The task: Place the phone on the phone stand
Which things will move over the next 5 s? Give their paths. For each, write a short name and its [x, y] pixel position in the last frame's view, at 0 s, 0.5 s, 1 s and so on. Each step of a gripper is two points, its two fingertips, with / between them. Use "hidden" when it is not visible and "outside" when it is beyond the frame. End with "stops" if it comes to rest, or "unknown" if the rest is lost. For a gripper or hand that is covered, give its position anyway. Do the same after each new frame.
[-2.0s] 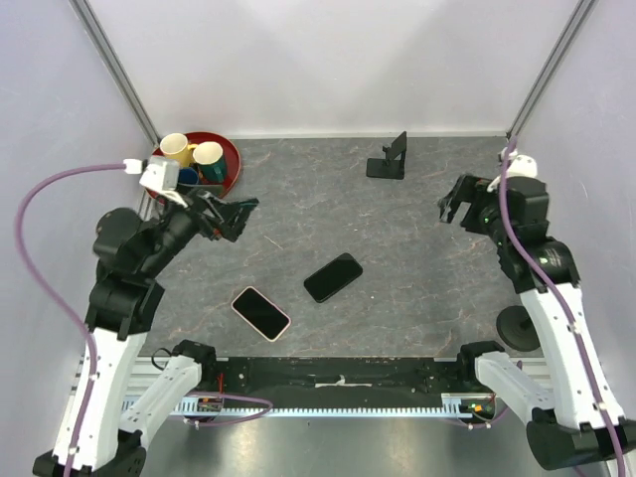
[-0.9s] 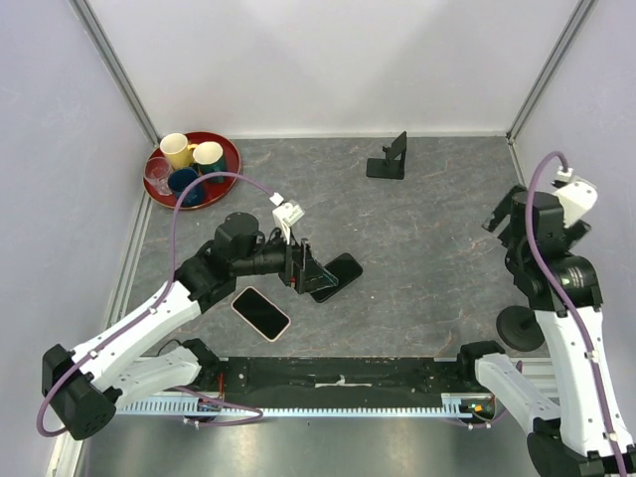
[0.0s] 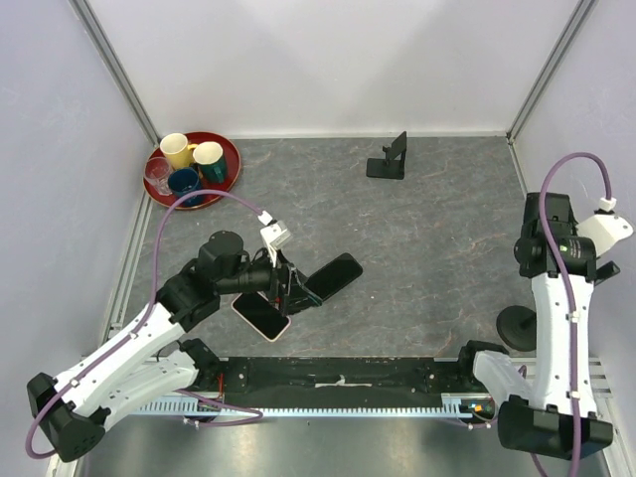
black phone stand with round base: [533, 317] [533, 317] [533, 317] [518, 302] [445, 263] [404, 256] [399, 265] [399, 267] [399, 267] [400, 264] [395, 258]
robot's right gripper: [552, 255]/[579, 289] [554, 274]/[575, 306] [553, 279]/[565, 298] [551, 276]/[553, 279] [444, 229]/[448, 229] [384, 235]/[387, 232] [383, 246]/[412, 230] [387, 247]/[423, 253] [394, 258]/[414, 271] [400, 260]/[408, 263] [393, 253]/[401, 252]

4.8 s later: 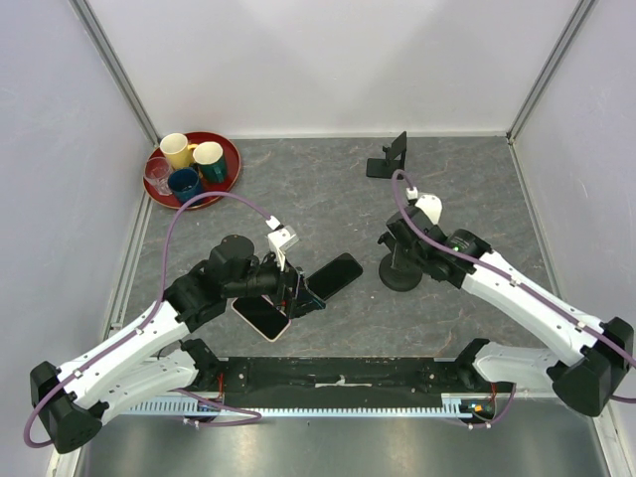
robot's left gripper: [309, 283]/[325, 303] [309, 283]/[325, 303] [329, 288]/[342, 304] [358, 270]/[370, 275] [370, 247]/[386, 248] [372, 256]/[387, 255] [382, 250]/[386, 250] [373, 261]/[385, 259] [386, 244]/[398, 242] [387, 248]/[393, 247] [384, 247]/[390, 246]
robot's right gripper: [397, 258]/[405, 259] [388, 256]/[396, 254] [391, 255]/[398, 252] [387, 256]/[415, 248] [387, 258]/[418, 259] [387, 258]/[416, 261] [395, 258]/[416, 262] [399, 244]/[422, 249] [399, 249]/[421, 254] [400, 251]/[415, 254] [404, 250]/[408, 251]

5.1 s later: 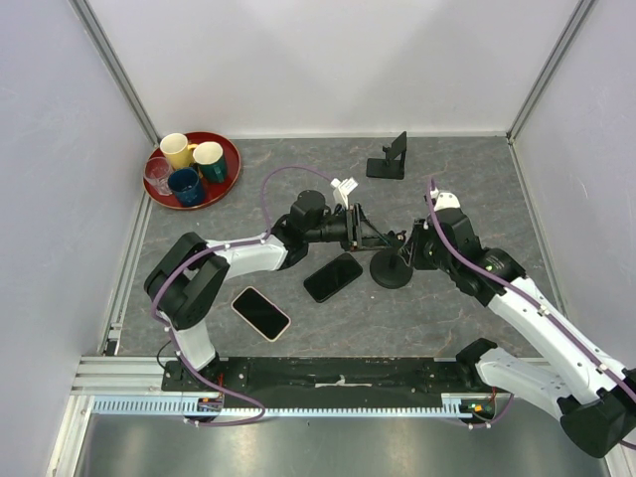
robot's left gripper: [386, 247]/[391, 246] [390, 249]/[395, 247] [392, 248]/[397, 247] [380, 273]/[395, 271] [337, 265]/[357, 275] [377, 283]/[393, 282] [401, 259]/[414, 252] [399, 255]/[410, 249] [396, 254]/[406, 246] [393, 252]/[400, 248] [384, 253]/[391, 248]
robot's right gripper: [405, 250]/[410, 250] [410, 249]/[415, 249] [412, 245]/[417, 244] [413, 243]/[444, 241] [410, 237]/[446, 235] [407, 218]/[430, 228] [402, 222]/[412, 233] [402, 220]/[411, 231] [400, 223]/[405, 229] [399, 227]/[402, 233] [400, 235]/[401, 241]

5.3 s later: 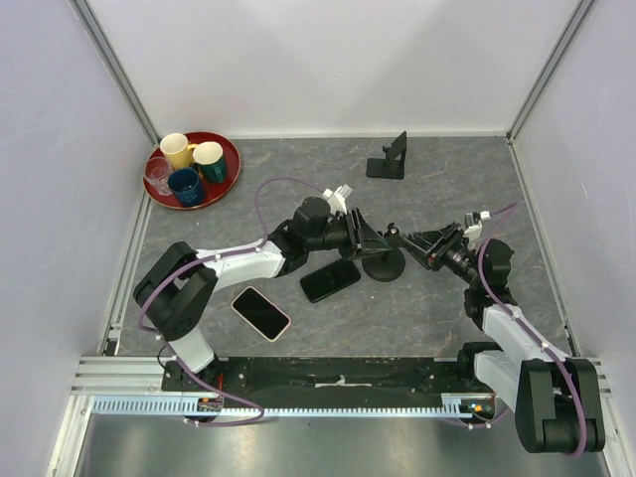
black phone: [330, 279] [330, 279] [330, 279] [330, 279] [330, 279] [330, 279] [330, 279] [331, 281] [332, 282] [330, 283] [319, 272]
robot's left gripper: [382, 249]/[389, 245] [379, 246]/[385, 241] [380, 245]/[386, 241] [340, 234]/[356, 228] [303, 260]/[328, 268] [312, 268]/[333, 289] [313, 271]/[330, 293] [316, 276]/[332, 297] [316, 278]/[332, 299] [316, 279]/[333, 297] [295, 283]/[317, 297]
robot's right gripper: [401, 236]/[402, 243] [398, 234]/[399, 241] [399, 238]/[400, 245] [399, 235]/[402, 249] [399, 239]/[414, 250] [401, 239]/[421, 246] [400, 242]/[421, 247] [400, 245]/[421, 249] [401, 246]/[422, 250] [401, 249]/[423, 253] [407, 253]/[431, 258]

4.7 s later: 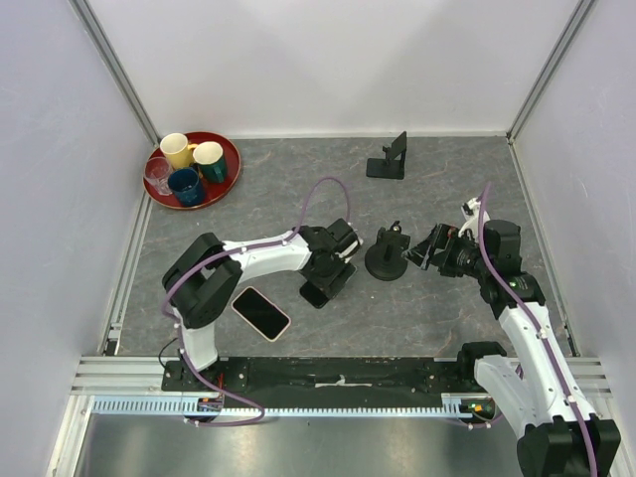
black phone: [328, 283] [312, 264] [305, 283] [303, 308] [303, 308] [303, 308] [304, 309] [302, 285] [299, 264] [299, 267] [301, 273]
robot's left gripper: [312, 280]/[331, 296] [289, 272]/[313, 284] [293, 247]/[293, 247] [295, 266]/[324, 278] [290, 296]/[319, 309] [289, 303]/[318, 316] [295, 306]/[314, 316] [294, 282]/[317, 294] [289, 257]/[312, 270] [294, 262]/[315, 278] [295, 267]/[316, 284]
robot's right gripper: [404, 254]/[428, 258] [405, 251]/[430, 255] [382, 237]/[404, 232] [379, 238]/[402, 232] [380, 246]/[403, 241] [380, 249]/[403, 243] [380, 251]/[403, 245] [381, 250]/[404, 245] [368, 247]/[390, 240] [311, 265]/[333, 255] [302, 260]/[318, 255]

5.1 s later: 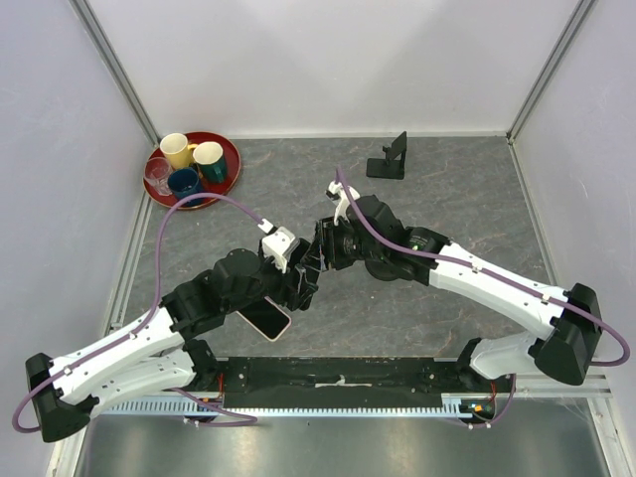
black phone: [301, 273] [315, 271] [428, 235] [453, 239] [457, 242] [430, 250] [397, 265] [361, 285] [343, 294] [336, 297] [334, 295]
black phone stand with round base: [387, 253] [387, 253] [387, 253] [387, 253] [387, 253] [378, 259] [360, 273] [362, 282] [363, 290] [358, 297] [354, 302]
robot's left gripper: [296, 267]/[316, 285] [304, 269]/[323, 287] [318, 249]/[337, 261] [360, 242]/[376, 253] [374, 233]/[385, 240] [376, 236]/[376, 236] [350, 256]/[350, 256] [348, 265]/[348, 265] [347, 269]/[347, 269] [343, 273]/[343, 273] [342, 281]/[342, 281]
robot's right gripper: [303, 261]/[317, 256] [316, 260]/[318, 260] [443, 228]/[446, 228] [482, 236]/[485, 236] [465, 237]/[469, 237] [432, 241]/[436, 240] [399, 258]/[402, 255] [361, 283]/[362, 280] [343, 288]/[344, 284] [333, 292]/[333, 288] [333, 293]/[333, 289]

